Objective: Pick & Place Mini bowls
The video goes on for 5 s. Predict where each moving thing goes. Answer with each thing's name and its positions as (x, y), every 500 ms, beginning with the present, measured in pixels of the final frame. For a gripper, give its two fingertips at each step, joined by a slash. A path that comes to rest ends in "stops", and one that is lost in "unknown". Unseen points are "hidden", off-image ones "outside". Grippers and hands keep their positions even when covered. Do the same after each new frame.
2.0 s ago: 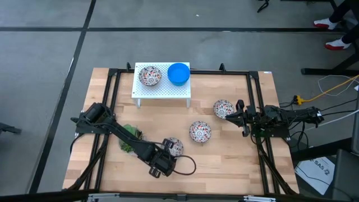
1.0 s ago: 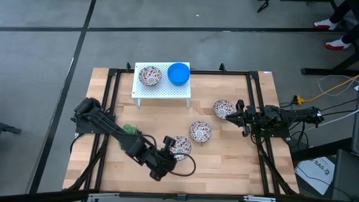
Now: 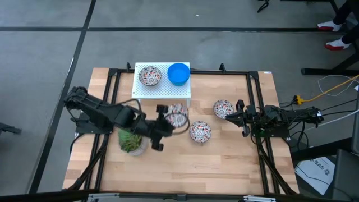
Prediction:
patterned mini bowl with dark exterior: (177, 116) (178, 96) (175, 84) (169, 77) (160, 71) (150, 66) (148, 65) hidden hidden hidden (151, 74)
robot's left gripper: (175, 128)/(175, 128) (177, 108)/(177, 108) (176, 95)/(176, 95) (171, 88)/(171, 88) (166, 85)/(166, 85) (153, 77)/(153, 78) (151, 77)/(151, 77) (152, 79)/(152, 79) (154, 81)/(154, 81) (154, 81)/(154, 81) (154, 81)/(155, 84)

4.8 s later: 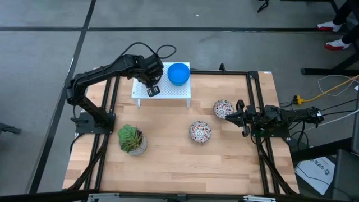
robot's left gripper: (154, 80)/(155, 82) (154, 81)/(156, 84) (154, 72)/(155, 76) (155, 83)/(156, 87) (156, 96)/(156, 99) (158, 95)/(159, 99) stops
robot's right gripper: (225, 119)/(225, 118) (225, 119)/(225, 118) (225, 119)/(225, 118) (226, 119)/(226, 117) (229, 109)/(228, 109) (220, 117)/(219, 116) (201, 132)/(201, 130) (205, 143)/(204, 135) (206, 144)/(204, 137) (206, 141)/(206, 140) (202, 140)/(202, 140)

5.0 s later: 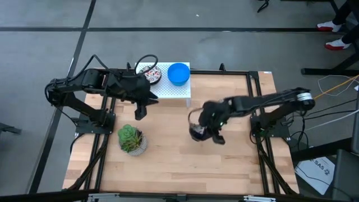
patterned mini bowl with dark exterior: (200, 130) (192, 128) (195, 129) (197, 130) (196, 131) (193, 134) (189, 133) (185, 133) (176, 129) (165, 118) (160, 106)
robot's left gripper: (158, 98)/(158, 101) (172, 106)/(172, 110) (185, 114)/(183, 118) (185, 124)/(183, 126) (184, 125)/(181, 127) (177, 129)/(177, 129) (174, 123)/(174, 124) (169, 128)/(169, 128) (165, 128)/(165, 128) (159, 121)/(159, 121) (156, 110)/(156, 110)
robot's right gripper: (202, 140)/(202, 140) (203, 134)/(202, 133) (211, 134)/(210, 134) (211, 133)/(210, 133) (208, 132)/(208, 131) (206, 132)/(202, 130) (204, 128)/(198, 124) (202, 122)/(190, 113) (193, 118)/(187, 110) (197, 125)/(194, 119) (201, 125)/(202, 118)

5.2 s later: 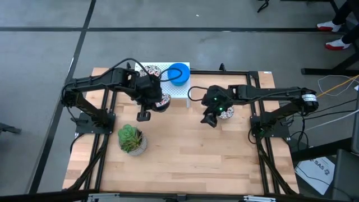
patterned mini bowl with dark exterior: (159, 102) (157, 87) (154, 67) (149, 62) (151, 69) (150, 71) hidden hidden hidden hidden (150, 74)
robot's left gripper: (156, 108)/(156, 108) (158, 97)/(158, 97) (154, 77)/(154, 77) (149, 72)/(149, 72) (154, 77)/(154, 77) (151, 76)/(151, 76) (150, 80)/(150, 80) (151, 78)/(152, 82) (155, 78)/(157, 83) (160, 93)/(161, 98) (160, 101)/(160, 106)
robot's right gripper: (201, 122)/(203, 114) (203, 118)/(207, 110) (203, 117)/(206, 109) (202, 117)/(206, 109) (201, 116)/(205, 108) (201, 116)/(205, 109) (201, 116)/(205, 109) (201, 115)/(205, 107) (201, 115)/(205, 107) (211, 116)/(216, 107) (217, 117)/(224, 111)

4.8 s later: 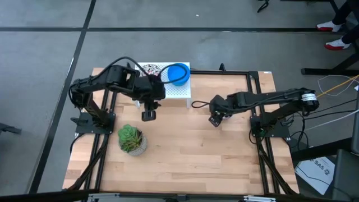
patterned mini bowl with dark exterior: (223, 109) (223, 109) (223, 110) (222, 113) (212, 125) (210, 128) (209, 130) (199, 133) (195, 135) stops
robot's left gripper: (160, 100)/(160, 105) (160, 101)/(160, 106) (160, 101)/(161, 106) (160, 101)/(161, 106) (160, 101)/(161, 106) (160, 101)/(161, 106) (164, 101)/(164, 106) (179, 114)/(176, 119) (191, 123)/(188, 127) (194, 126)/(191, 129) (191, 131)/(187, 134)
robot's right gripper: (213, 116)/(220, 109) (218, 121)/(224, 114) (220, 121)/(223, 117) (220, 121)/(220, 120) (210, 131)/(210, 131) (210, 134)/(210, 134) (208, 138)/(208, 138) (205, 138)/(205, 138) (204, 138)/(204, 138) (202, 138)/(202, 138) (201, 138)/(201, 138)

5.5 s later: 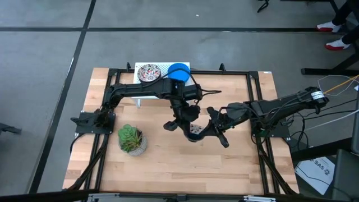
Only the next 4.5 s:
patterned mini bowl with dark exterior: (195, 133) (191, 131) (182, 123) (176, 115) (163, 99) (151, 84) (146, 70) (146, 66) (154, 65) hidden
robot's left gripper: (188, 133)/(188, 134) (186, 133)/(185, 133) (176, 128)/(176, 128) (169, 121)/(169, 121) (158, 109)/(158, 109) (147, 95)/(147, 95) (145, 82)/(145, 82) (148, 78)/(148, 78) (156, 77)/(156, 77) (158, 76)/(158, 76)
robot's right gripper: (199, 134)/(199, 134) (198, 133)/(197, 127) (199, 133)/(198, 125) (200, 133)/(199, 126) (199, 133)/(199, 125) (198, 129)/(198, 122) (197, 127)/(198, 120) (191, 128)/(192, 121) (194, 131)/(196, 124) (202, 132)/(204, 125)

